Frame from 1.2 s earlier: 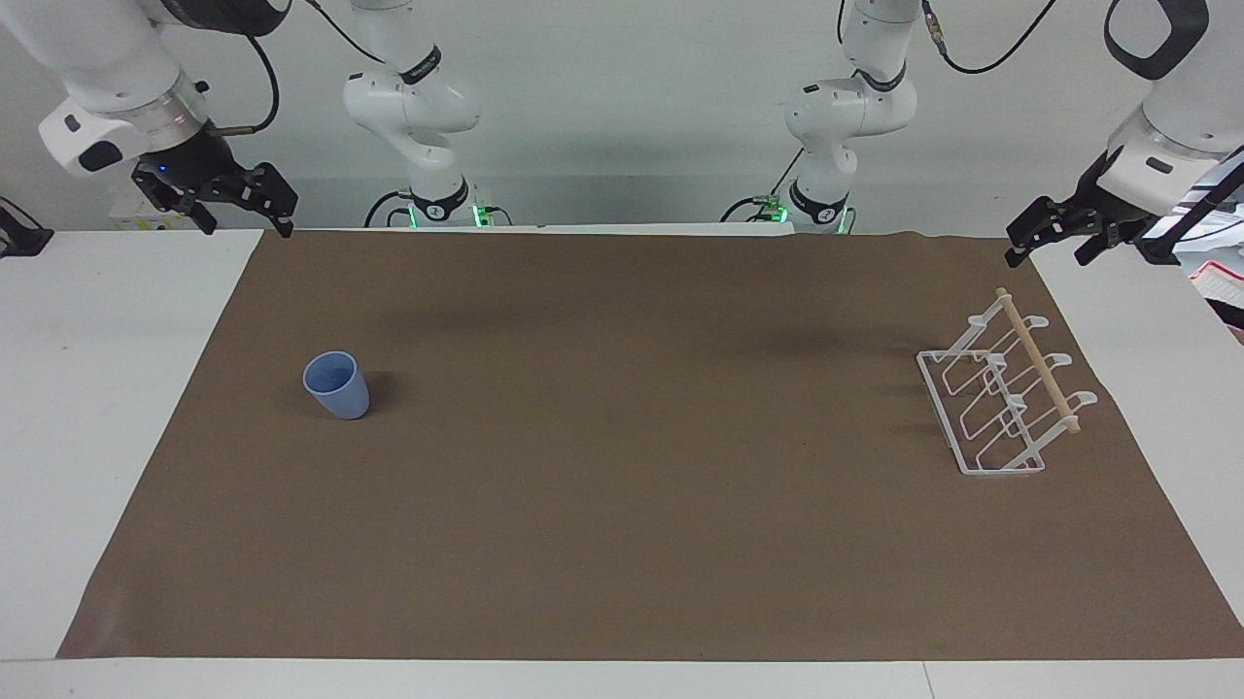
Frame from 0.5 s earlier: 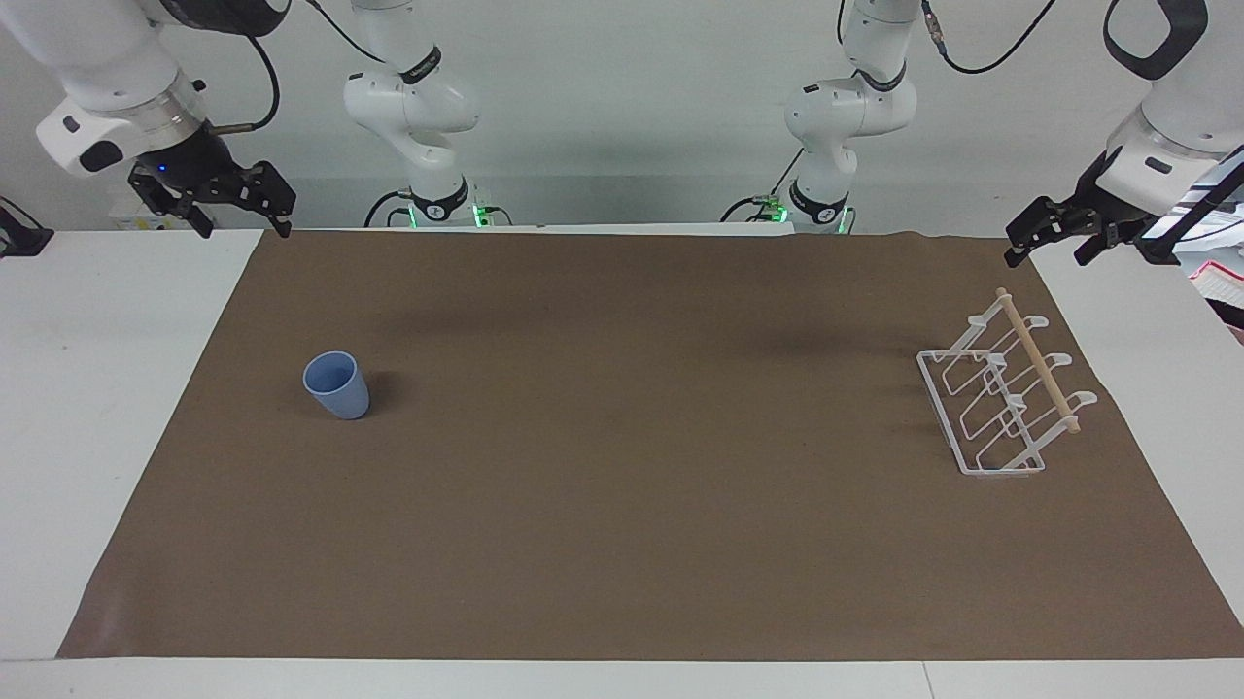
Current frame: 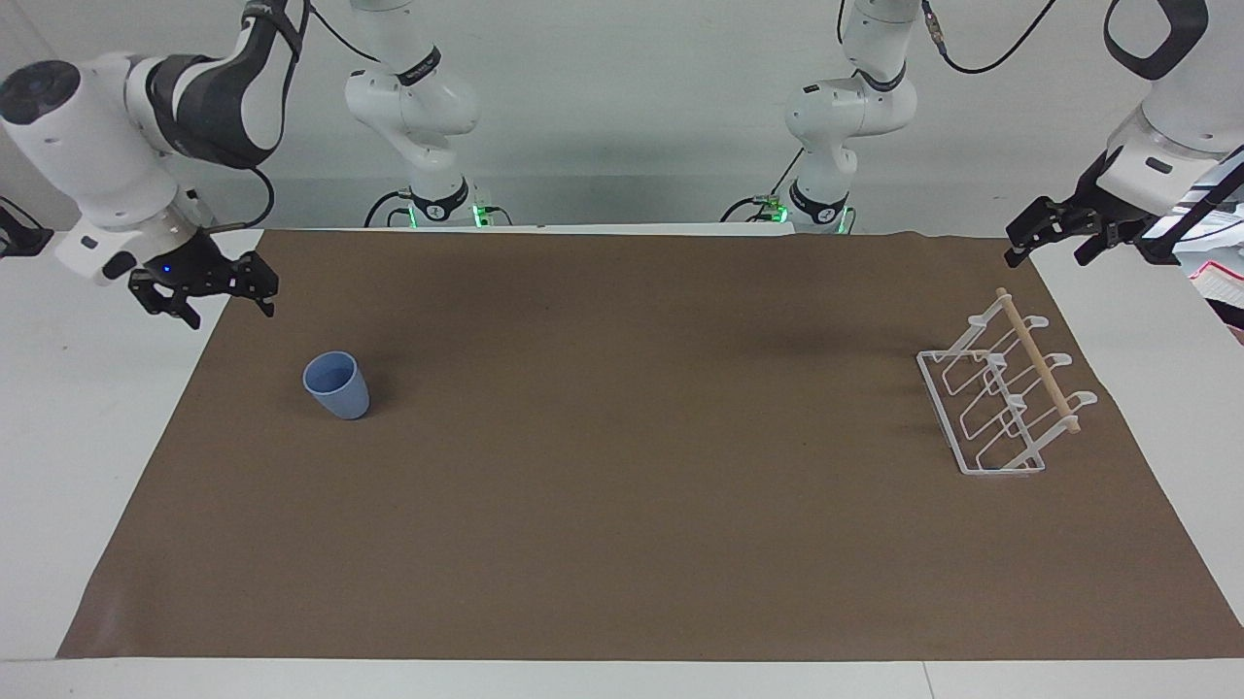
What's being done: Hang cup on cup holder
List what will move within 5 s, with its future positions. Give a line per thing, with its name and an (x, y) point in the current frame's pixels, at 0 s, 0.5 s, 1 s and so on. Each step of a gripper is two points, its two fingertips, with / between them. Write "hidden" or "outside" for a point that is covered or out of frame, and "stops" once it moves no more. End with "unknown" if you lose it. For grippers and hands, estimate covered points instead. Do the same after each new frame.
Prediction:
blue plastic cup: (336, 384) (336, 384) (336, 384) (339, 382) (353, 373) (477, 342) (608, 315) (675, 304) (682, 303) (683, 303) (714, 312)
robot's left gripper: (1014, 261)/(1079, 258) (1014, 261)/(1079, 258) (1014, 261)/(1079, 258) (1014, 260)/(1078, 257) (1017, 262)/(1076, 251) (957, 294)/(978, 257) (864, 285)/(853, 235) (767, 312)/(759, 261) (721, 341)/(715, 290) (691, 351)/(688, 315) (715, 356)/(709, 318)
robot's right gripper: (203, 328)/(270, 316) (240, 366)/(300, 353) (283, 380)/(328, 369) (306, 378)/(324, 373) (315, 372)/(317, 372) (457, 345)/(460, 343) (589, 317)/(591, 317) (650, 305)/(651, 304) (657, 301)/(659, 301) stops

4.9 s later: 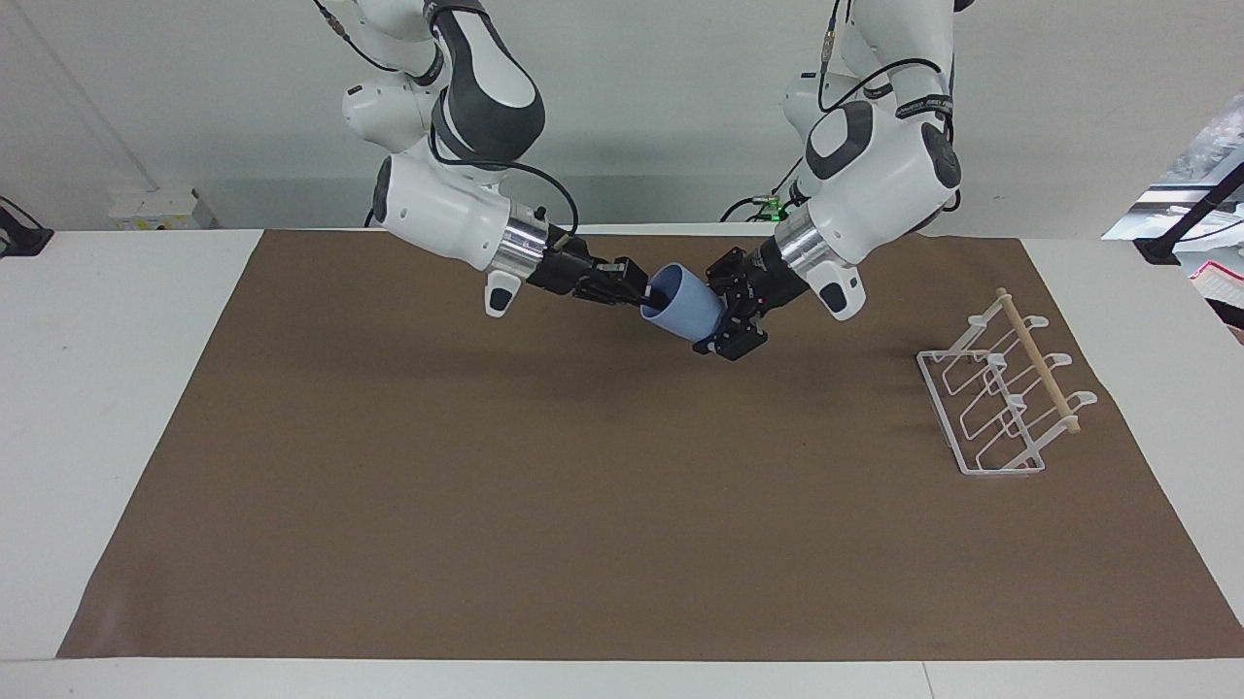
blue plastic cup: (686, 305) (810, 332) (940, 354) (1028, 369) (1026, 383) (1013, 399) (991, 417) stops
robot's left gripper: (695, 352)/(691, 315) (829, 376)/(823, 338) (994, 374)/(986, 332) (1081, 383)/(1065, 340) (1084, 388)/(1065, 346) (1065, 412)/(1048, 370) (1080, 423)/(1051, 369) (1103, 379)/(1069, 322) (1068, 369)/(1058, 309) (1024, 338)/(1051, 286) (958, 311)/(1020, 293)
robot's right gripper: (654, 303)/(660, 301) (534, 337)/(577, 328) (330, 302)/(390, 307) (231, 247)/(302, 251) stops

